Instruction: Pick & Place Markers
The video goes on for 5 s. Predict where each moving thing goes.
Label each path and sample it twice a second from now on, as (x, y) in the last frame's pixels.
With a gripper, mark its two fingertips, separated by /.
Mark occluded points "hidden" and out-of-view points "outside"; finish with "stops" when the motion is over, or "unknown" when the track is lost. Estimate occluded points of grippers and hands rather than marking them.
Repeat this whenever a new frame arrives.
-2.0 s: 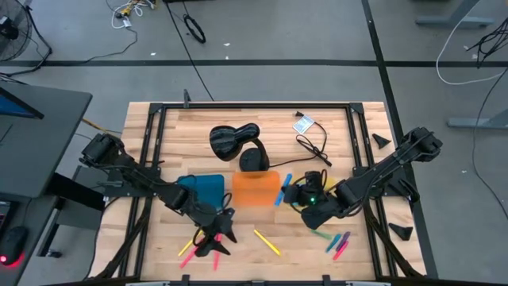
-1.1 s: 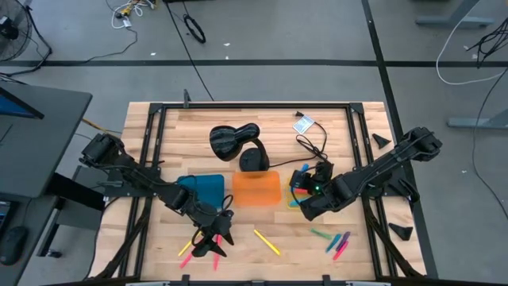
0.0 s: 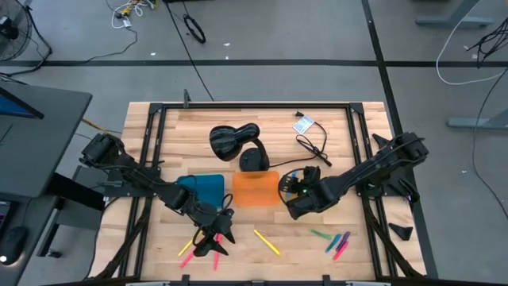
blue marker: (291, 185) hidden hidden hidden hidden hidden hidden (306, 187) stops
robot's left gripper: (234, 243)/(228, 254) (234, 243)/(228, 254) (236, 241)/(230, 253) (236, 241)/(230, 253) (236, 242)/(230, 253) (236, 242)/(230, 253) (240, 234)/(236, 246) (242, 229)/(239, 241) (244, 224)/(242, 236) (241, 227)/(240, 239) (237, 234)/(235, 246)
robot's right gripper: (289, 181)/(295, 183) (294, 176)/(302, 179) (282, 172)/(291, 173) (284, 177)/(293, 179) (294, 186)/(303, 188) (284, 187)/(292, 181) (273, 222)/(277, 211) (281, 233)/(283, 221) (316, 232)/(318, 221) (319, 234)/(321, 223) (315, 236)/(317, 225)

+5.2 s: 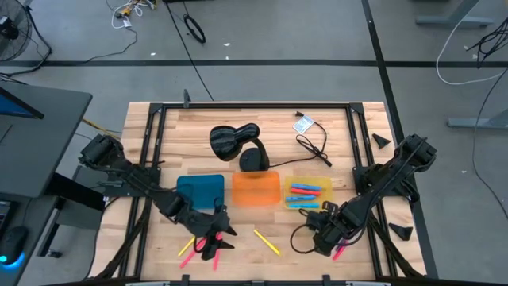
robot's right gripper: (315, 237)/(317, 226) (316, 233)/(319, 224) (318, 231)/(319, 227) (319, 232)/(320, 231) (315, 239)/(315, 238) (322, 231)/(322, 230) (319, 226)/(319, 225) (299, 204)/(299, 204) (300, 207)/(300, 207) (293, 221)/(293, 214) (296, 226)/(301, 222)

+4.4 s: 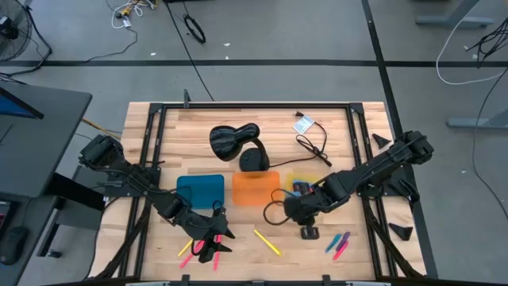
robot's left gripper: (234, 238)/(232, 251) (234, 238)/(232, 251) (231, 235)/(228, 248) (221, 237)/(217, 252) (216, 242)/(211, 257) (214, 245)/(208, 259) (213, 244)/(207, 258) (213, 243)/(208, 257) (213, 244)/(208, 258) (214, 242)/(209, 257) (216, 236)/(213, 251)
robot's right gripper: (294, 221)/(293, 215) (293, 225)/(298, 221) (308, 222)/(314, 220) (306, 225)/(313, 224) (299, 225)/(308, 226) (298, 226)/(306, 226) (300, 230)/(302, 229) (300, 233)/(301, 232) (296, 229)/(298, 228) (294, 227)/(295, 225) (285, 216)/(286, 214)

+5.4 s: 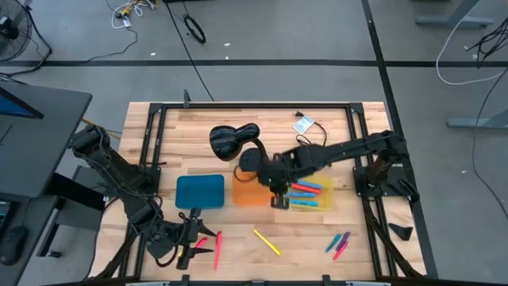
robot's right gripper: (272, 189)/(272, 188) (263, 182)/(263, 180) (259, 193)/(259, 191) (260, 197)/(260, 194) (260, 198)/(260, 190) (267, 189)/(268, 181) (291, 198)/(294, 190) (306, 225)/(308, 216) (323, 237)/(323, 227) (332, 252)/(331, 243) (332, 251)/(330, 242)

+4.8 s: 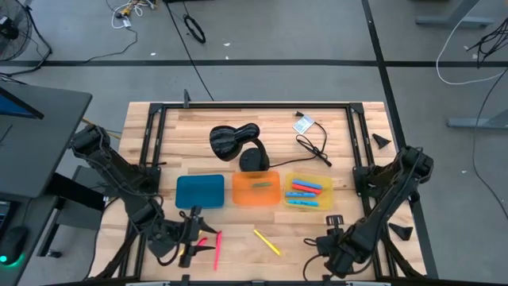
robot's right gripper: (332, 249)/(330, 241) (335, 248)/(333, 240) (334, 249)/(331, 241) (332, 249)/(330, 243) (330, 246)/(330, 245) (319, 237)/(319, 236) (305, 234)/(305, 233) (296, 232)/(295, 231) (274, 204)/(274, 203) (262, 184)/(262, 183) (261, 190)/(261, 189)

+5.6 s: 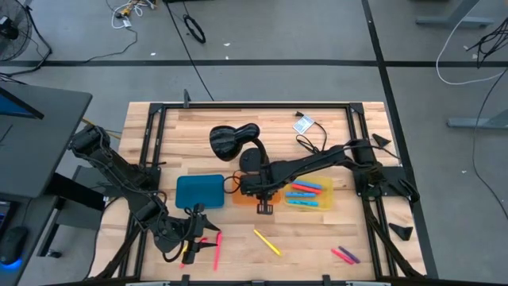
robot's left gripper: (220, 230)/(218, 245) (220, 231)/(218, 245) (220, 231)/(218, 245) (220, 231)/(218, 245) (218, 236)/(215, 250) (220, 233)/(217, 247) (220, 232)/(218, 247) (217, 232)/(213, 246) (211, 220)/(208, 233) (207, 215)/(203, 227) (207, 215)/(203, 227)
robot's right gripper: (261, 194)/(261, 193) (261, 197)/(261, 190) (263, 197)/(263, 189) (267, 197)/(268, 188) (272, 209)/(273, 199) (291, 238)/(292, 228) (316, 268)/(318, 257) (331, 265)/(334, 255) (336, 259)/(339, 251) (343, 253)/(347, 245) (341, 250)/(346, 242)

